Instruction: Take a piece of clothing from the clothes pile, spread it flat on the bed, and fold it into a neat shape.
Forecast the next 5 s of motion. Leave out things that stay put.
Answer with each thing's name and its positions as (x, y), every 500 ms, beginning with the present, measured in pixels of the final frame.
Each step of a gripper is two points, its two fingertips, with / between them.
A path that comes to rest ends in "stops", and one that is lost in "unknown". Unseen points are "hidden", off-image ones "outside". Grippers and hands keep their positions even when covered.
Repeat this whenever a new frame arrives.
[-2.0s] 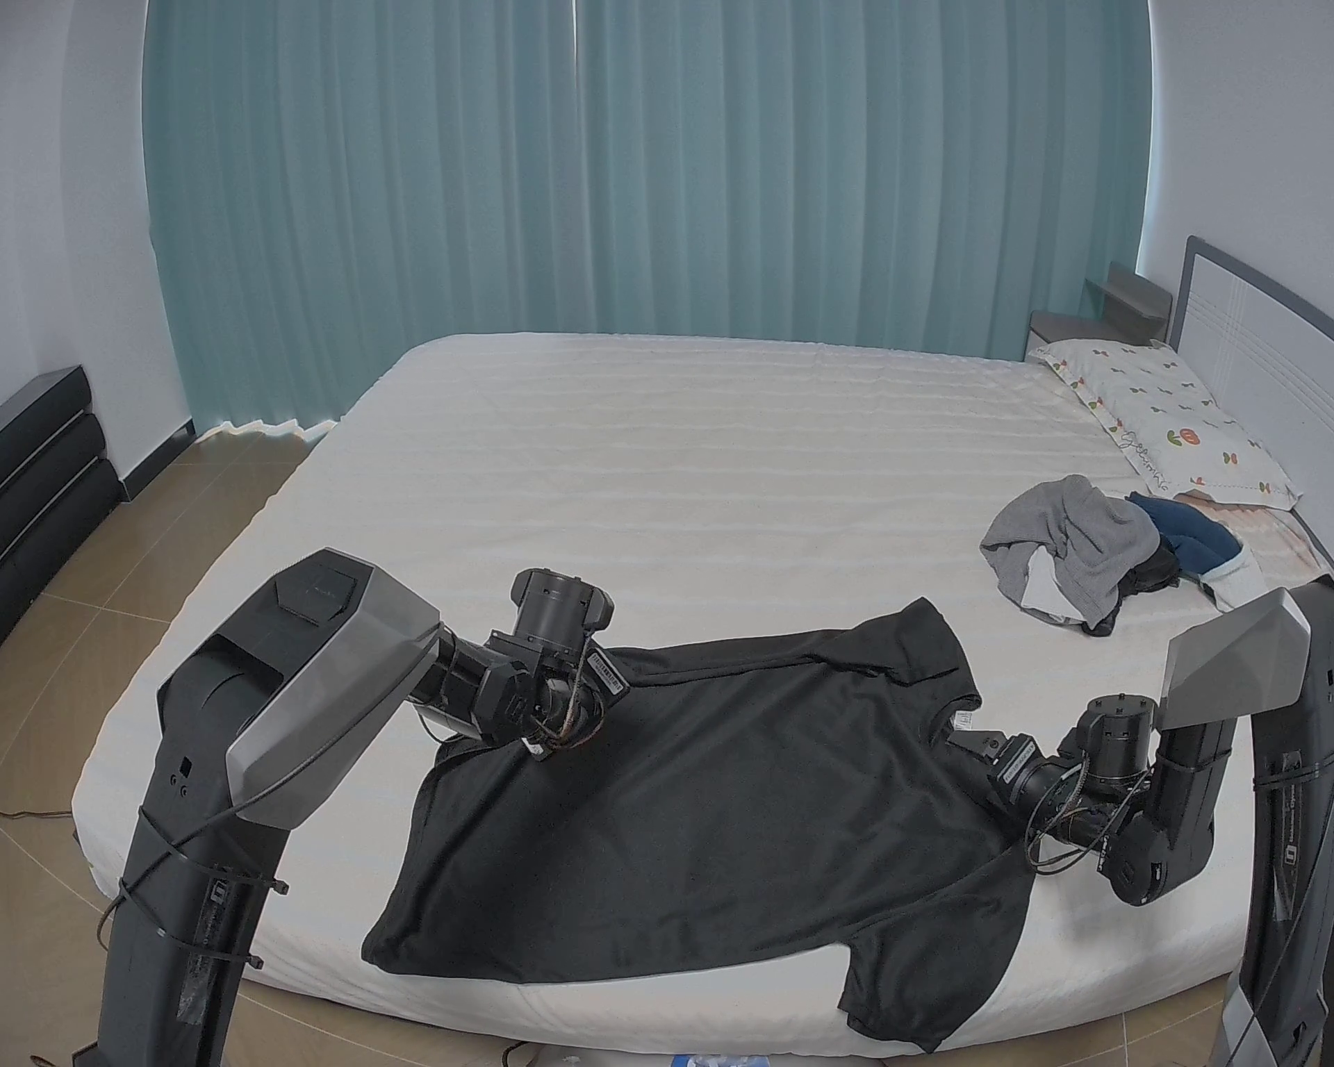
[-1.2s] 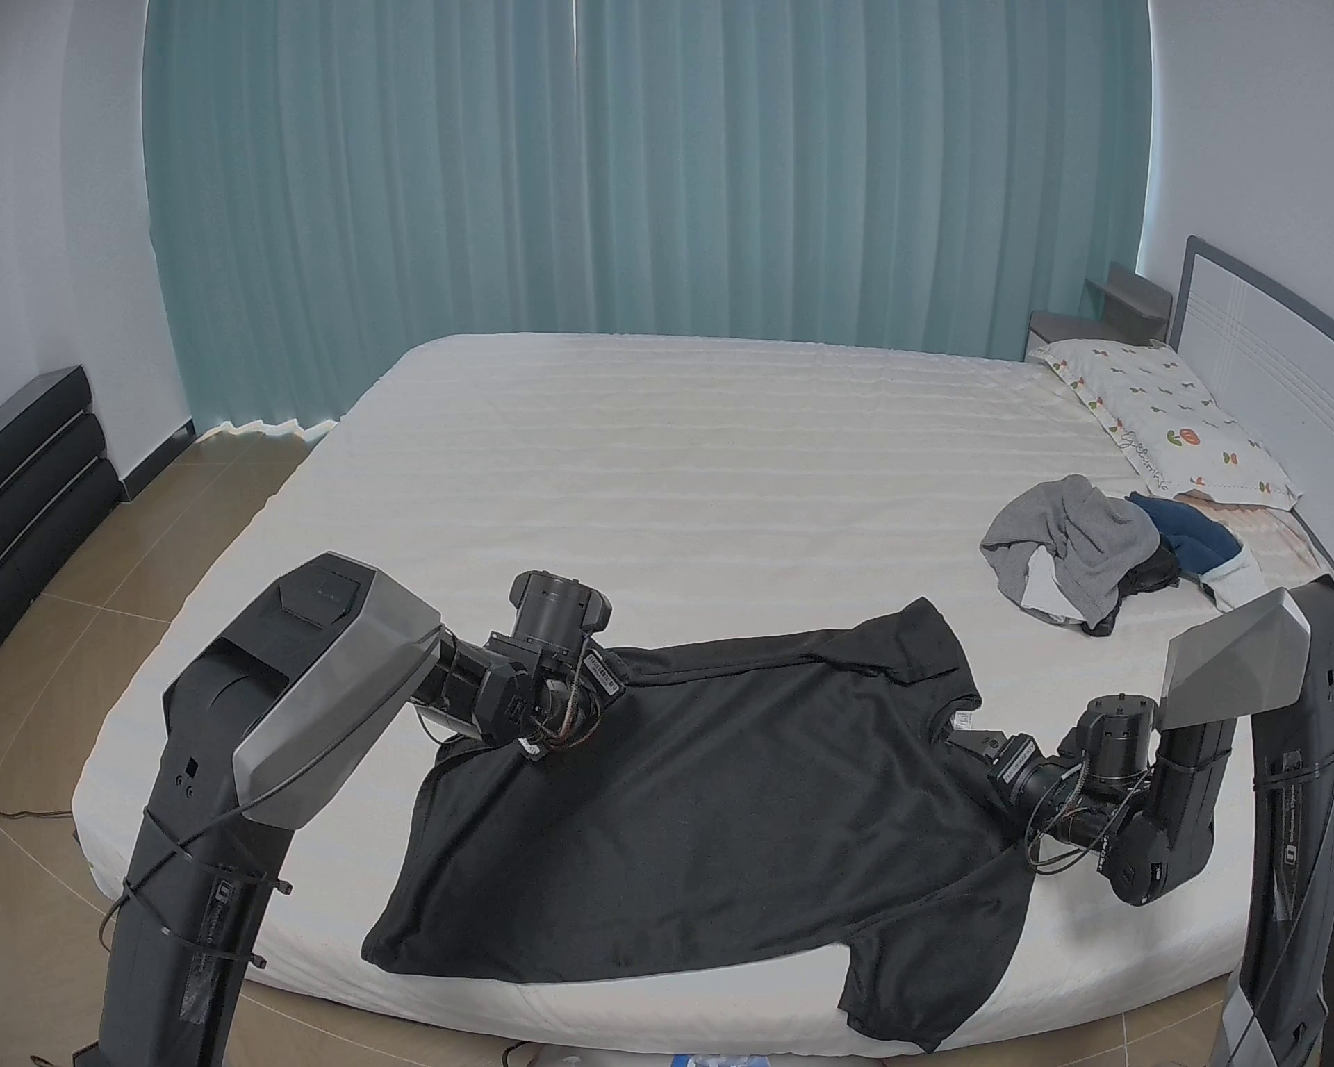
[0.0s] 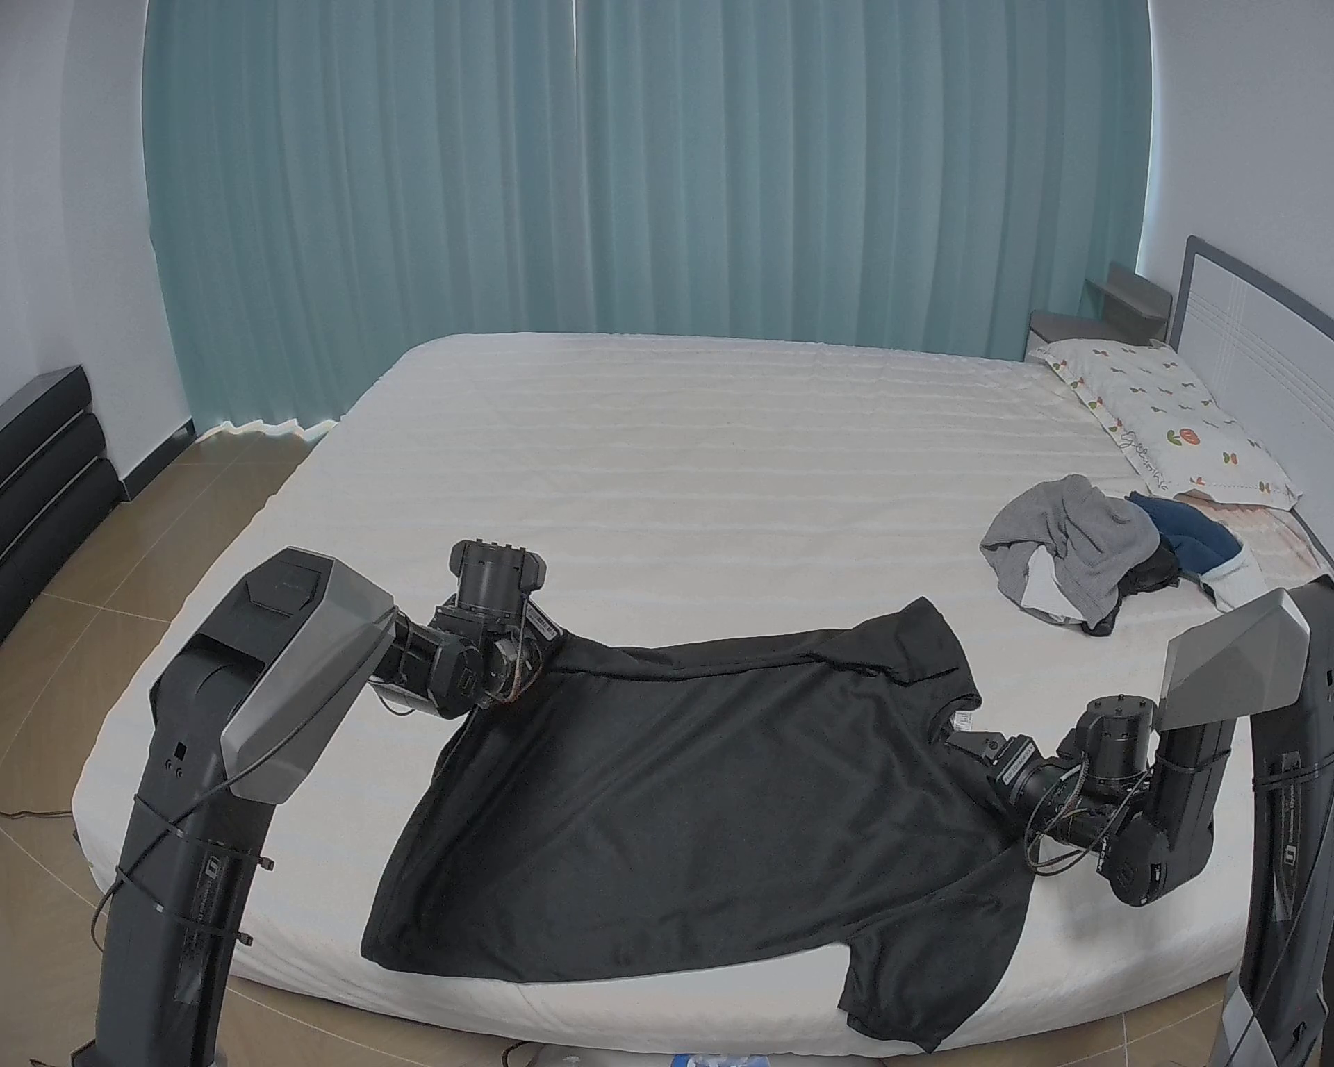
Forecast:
robot's left gripper: (515, 645)/(518, 642) (467, 626)/(470, 623) (451, 612)/(454, 609) (448, 599)/(450, 595) (436, 615)/(460, 579) (430, 656)/(469, 584) (420, 733)/(461, 654) (416, 750)/(458, 671) stops
robot's right gripper: (955, 731)/(991, 788) (955, 732)/(991, 789) (955, 732)/(992, 788) (953, 731)/(990, 788) (954, 730)/(990, 786) (963, 708)/(998, 766) (980, 664)/(1022, 719) (948, 673)/(996, 716) (976, 699)/(979, 701) (999, 676)/(1002, 678) (958, 694)/(1006, 725)

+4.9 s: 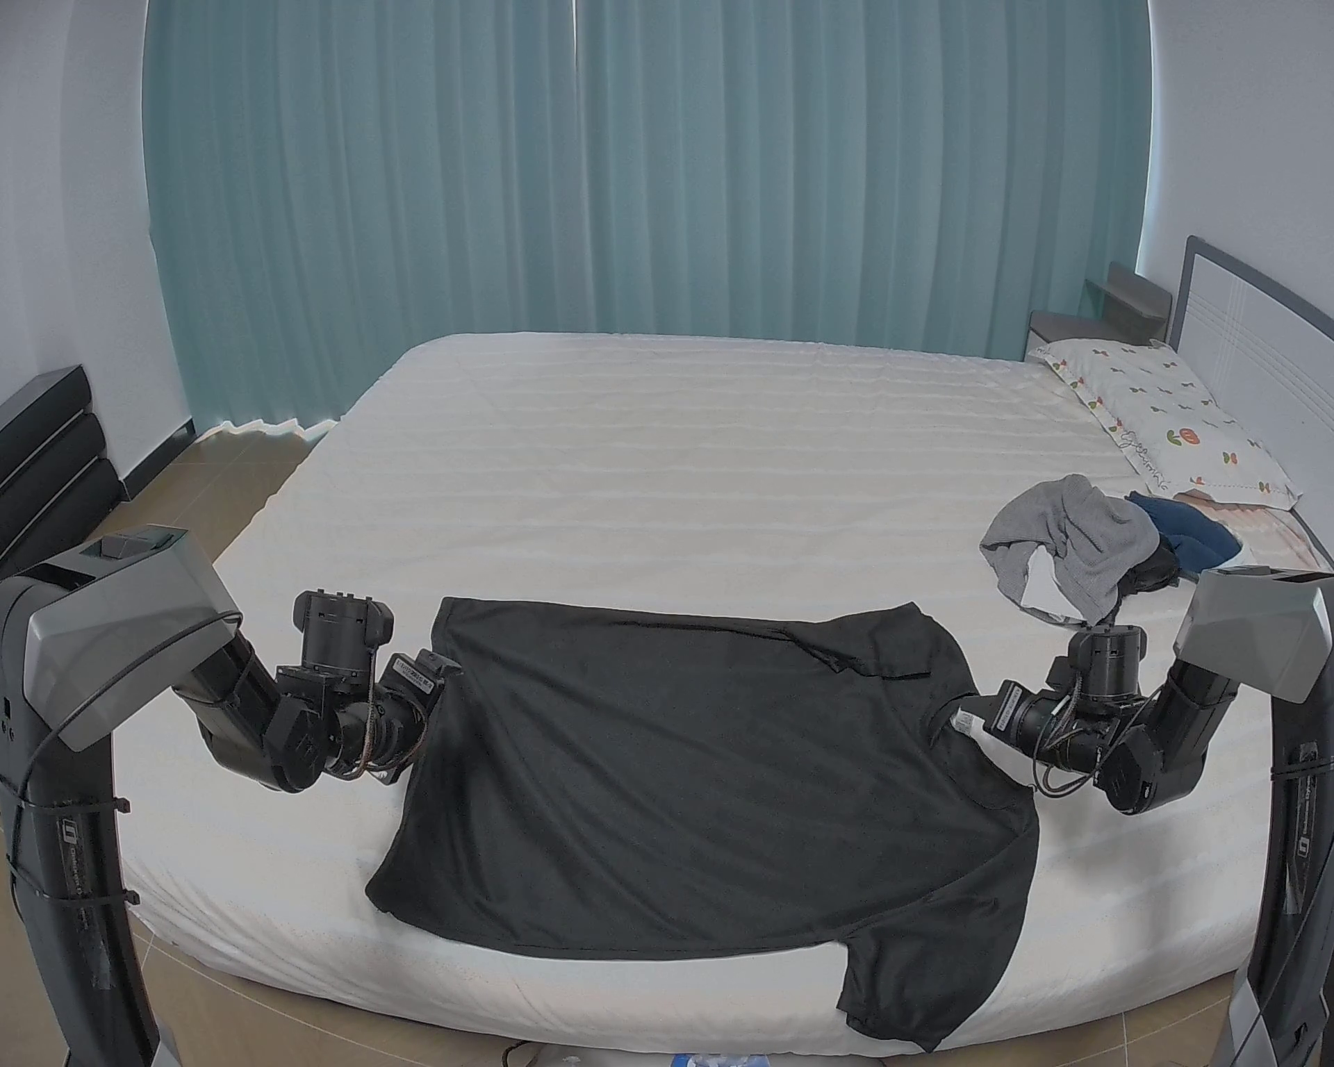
robot's right gripper: (964, 693)/(999, 716) (949, 701)/(998, 735) (976, 734)/(979, 736) (1012, 718)/(1015, 720) (1030, 723)/(1033, 725) (986, 673)/(1038, 709) (897, 596)/(953, 646) (831, 621)/(890, 669) (828, 587)/(884, 635) (860, 463)/(907, 512) (855, 533)/(909, 575)

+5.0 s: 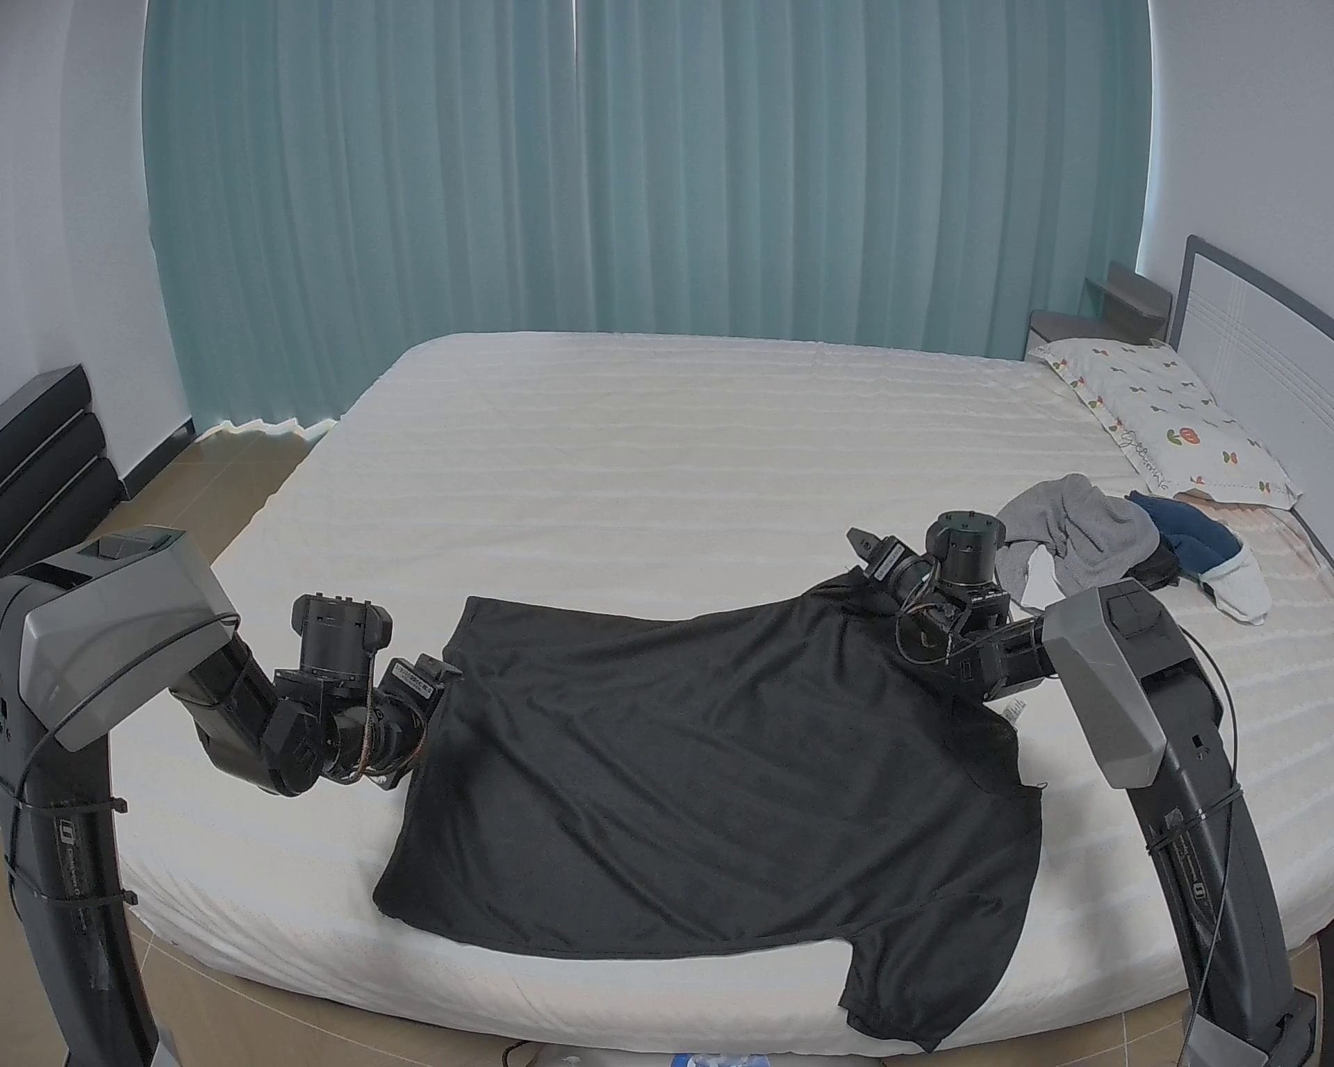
black T-shirt: (727, 788) (727, 788) (727, 788) (727, 788) (727, 788) (727, 788) (727, 788) (726, 787) (723, 786) (726, 769) (726, 760)
robot's left gripper: (416, 759)/(458, 679) (416, 759)/(458, 679) (410, 748)/(449, 667) (403, 669)/(444, 591) (429, 623)/(474, 556) (441, 645)/(488, 587) (463, 628)/(471, 618) (438, 615)/(441, 612) (435, 615)/(437, 612) (434, 604)/(436, 600) (436, 595)/(438, 591)
robot's right gripper: (855, 533)/(909, 575) (875, 554)/(927, 597) (922, 568)/(971, 613) (933, 583)/(982, 629) (932, 595)/(981, 641) (933, 595)/(982, 641) (933, 595)/(981, 641) (919, 588)/(967, 633) (941, 622)/(943, 624) (977, 559)/(979, 562) (978, 544)/(981, 546)

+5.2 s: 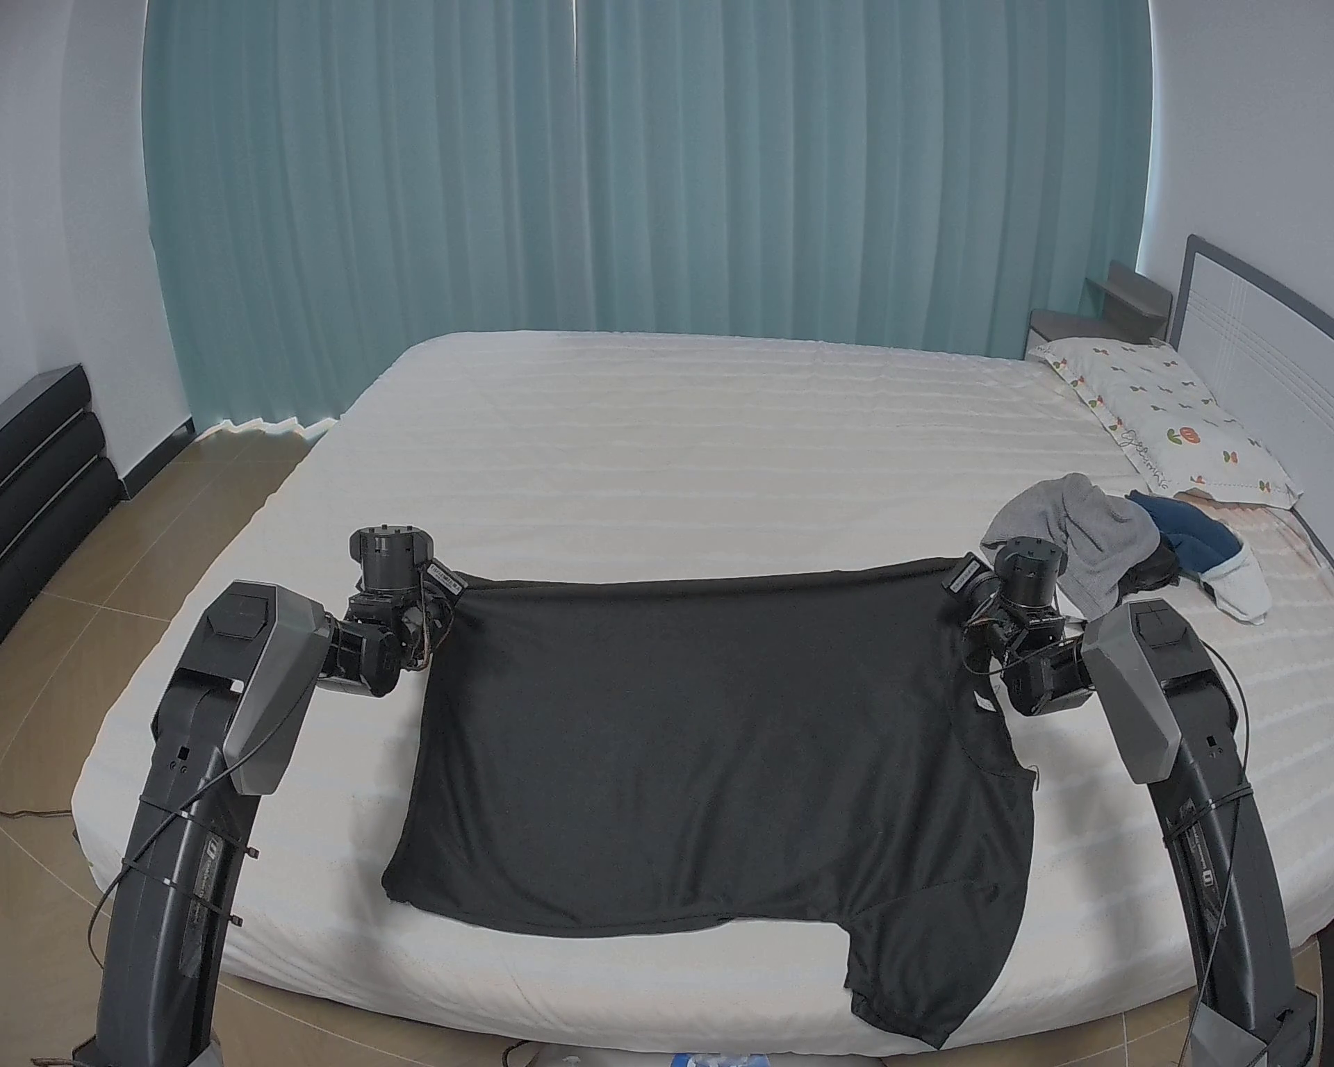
black T-shirt: (725, 761) (727, 767) (727, 771) (727, 771) (727, 768) (727, 746) (725, 719) stops
robot's left gripper: (439, 598)/(442, 594) (428, 630)/(465, 581) (404, 643)/(446, 580) (386, 718)/(434, 649) (391, 821)/(444, 752) (394, 857)/(451, 791) (395, 840)/(456, 777) (421, 812)/(435, 800) (399, 841)/(403, 838) (382, 831)/(385, 828) (381, 830)/(385, 827)
robot's right gripper: (971, 563)/(974, 565) (948, 575)/(983, 602) (950, 574)/(1002, 616) (976, 636)/(1029, 679) (985, 741)/(1033, 787) (978, 784)/(1017, 836) (975, 799)/(1014, 851) (975, 800)/(1015, 851) (976, 812)/(1017, 860) (978, 810)/(1022, 856) (956, 810)/(1003, 852)

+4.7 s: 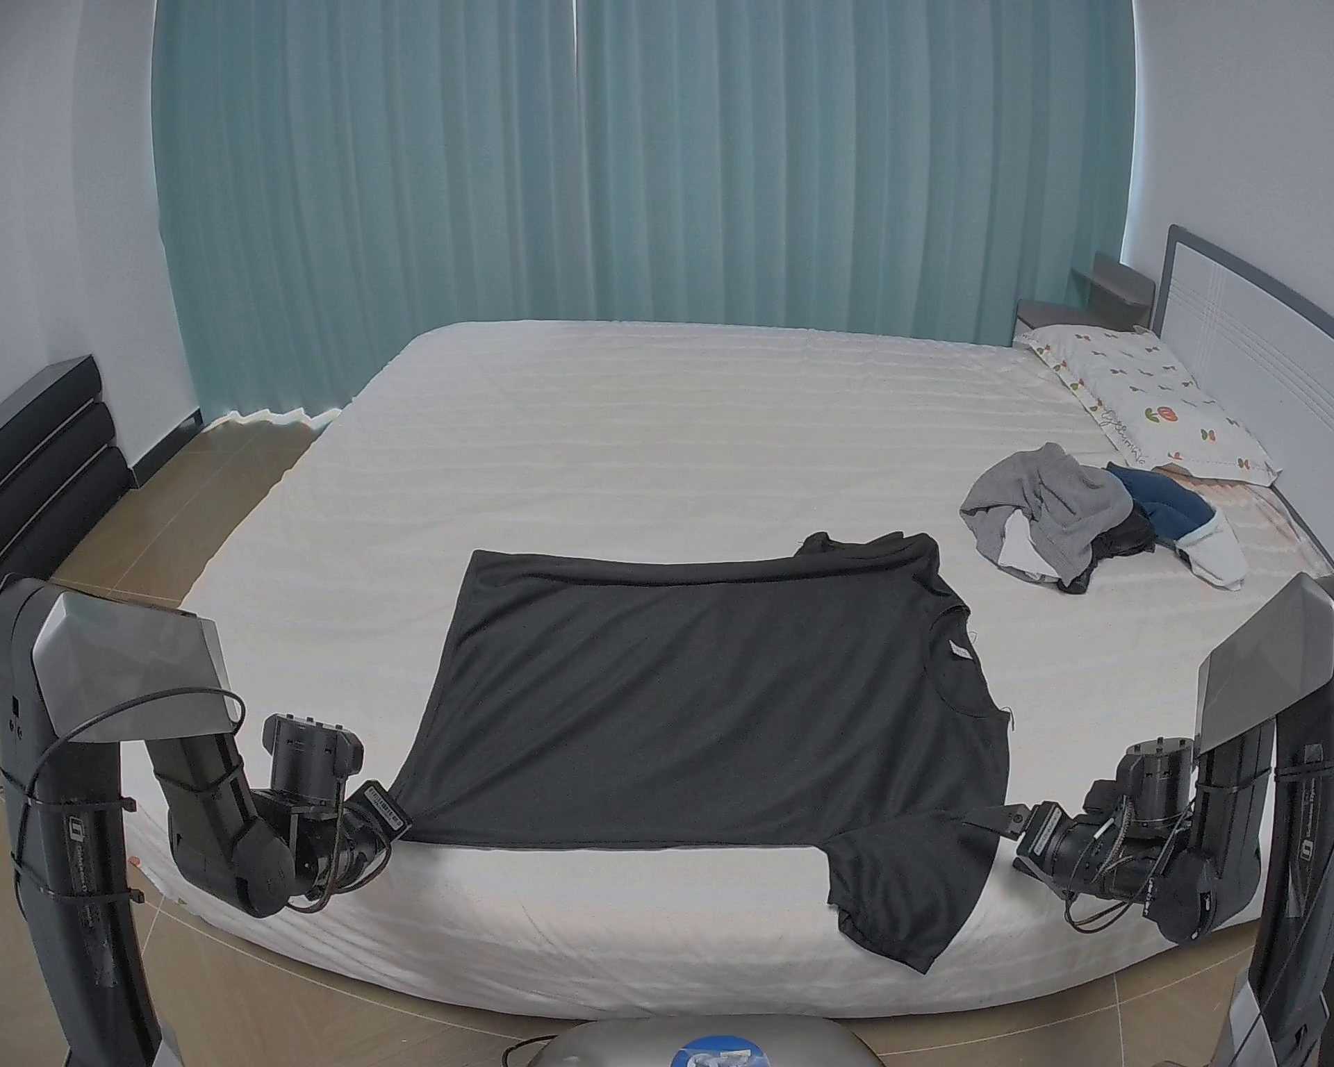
black T-shirt: (719, 715) (720, 715) (721, 715) (720, 724) (720, 735) (719, 750) (719, 769) (719, 788) (719, 765) (717, 738) (718, 750)
robot's left gripper: (381, 829)/(385, 826) (381, 830)/(385, 826) (383, 830)/(387, 827) (376, 832)/(380, 829) (360, 845)/(364, 842) (347, 857)/(352, 855) (337, 895)/(342, 894) (328, 917)/(333, 917) (324, 843)/(328, 842) (328, 774)/(332, 772) (329, 772)/(334, 770)
robot's right gripper: (970, 809)/(1016, 853) (968, 831)/(991, 847) (1006, 842)/(1009, 844) (1031, 858)/(1033, 859) (1043, 869)/(1046, 870) (1046, 908)/(1049, 908) (1059, 916)/(1062, 916) (1065, 931)/(1068, 930) (1072, 862)/(1075, 862) (1061, 791)/(1064, 792) (1062, 773)/(1065, 774)

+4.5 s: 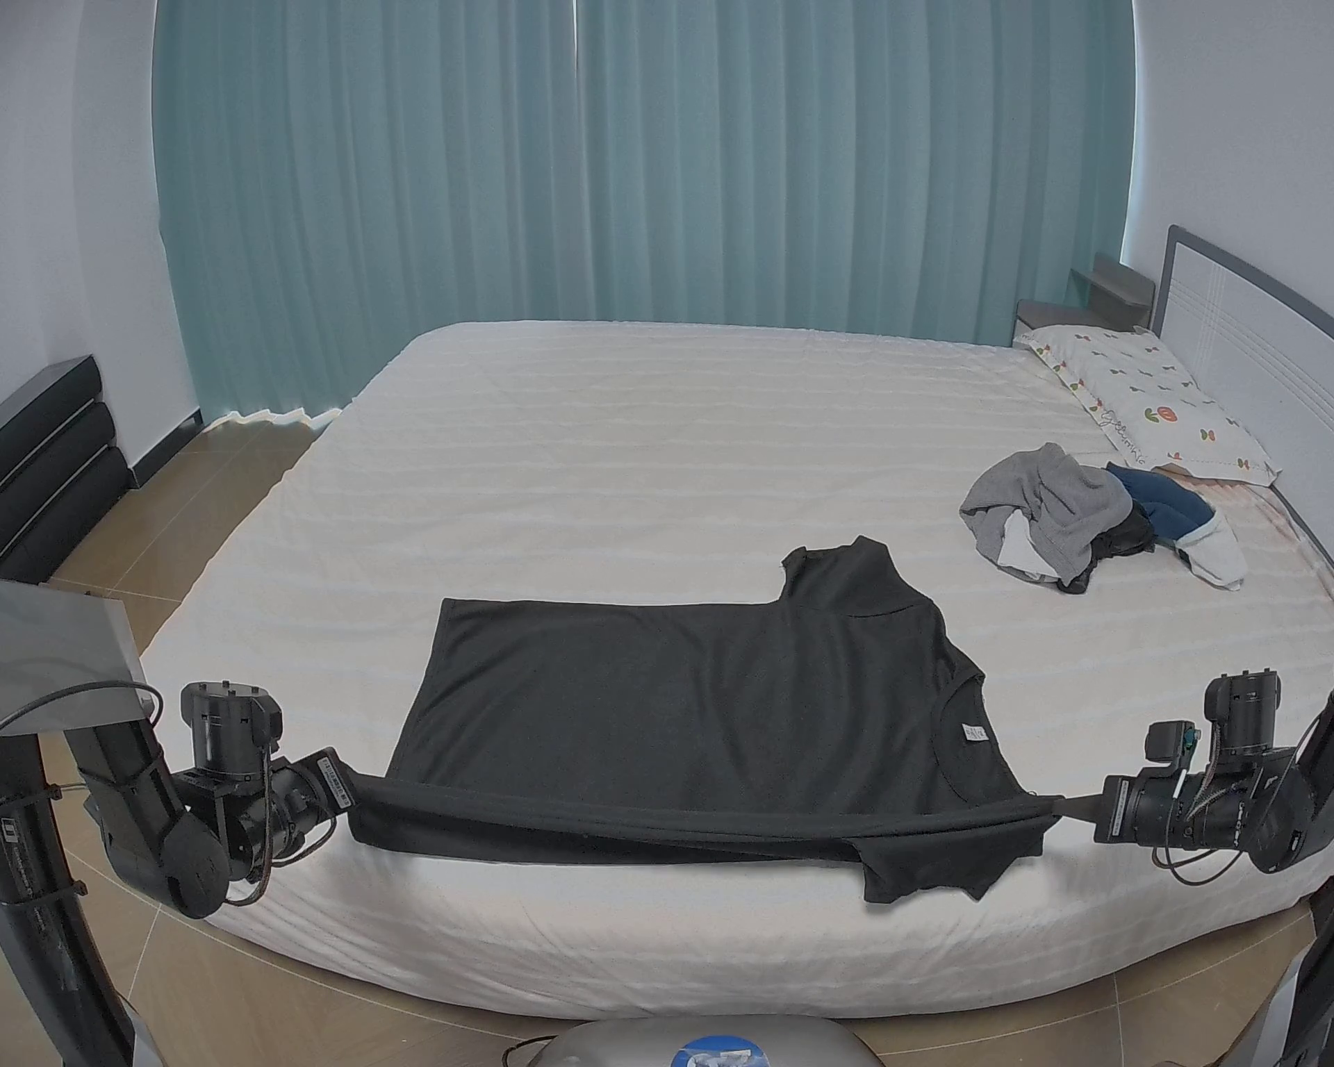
black T-shirt: (717, 738) (718, 750) (719, 763) (719, 771) (717, 763) (715, 754) (713, 747) stops
robot's left gripper: (328, 774)/(332, 772) (329, 772)/(334, 770) (314, 847)/(319, 845) (304, 885)/(309, 884) (296, 911)/(302, 911) (301, 817)/(306, 816) (329, 754)/(333, 752) (354, 737)/(359, 735) (364, 743)/(368, 741) (374, 733)/(378, 731) (389, 743)/(393, 740)
robot's right gripper: (1061, 791)/(1064, 792) (1062, 773)/(1065, 774) (1077, 840)/(1081, 840) (1089, 889)/(1092, 888) (1088, 917)/(1092, 915) (1082, 832)/(1085, 831) (1046, 770)/(1049, 769) (1025, 736)/(1028, 736) (1030, 731)/(1034, 732) (1012, 722)/(1016, 723) (982, 729)/(985, 730)

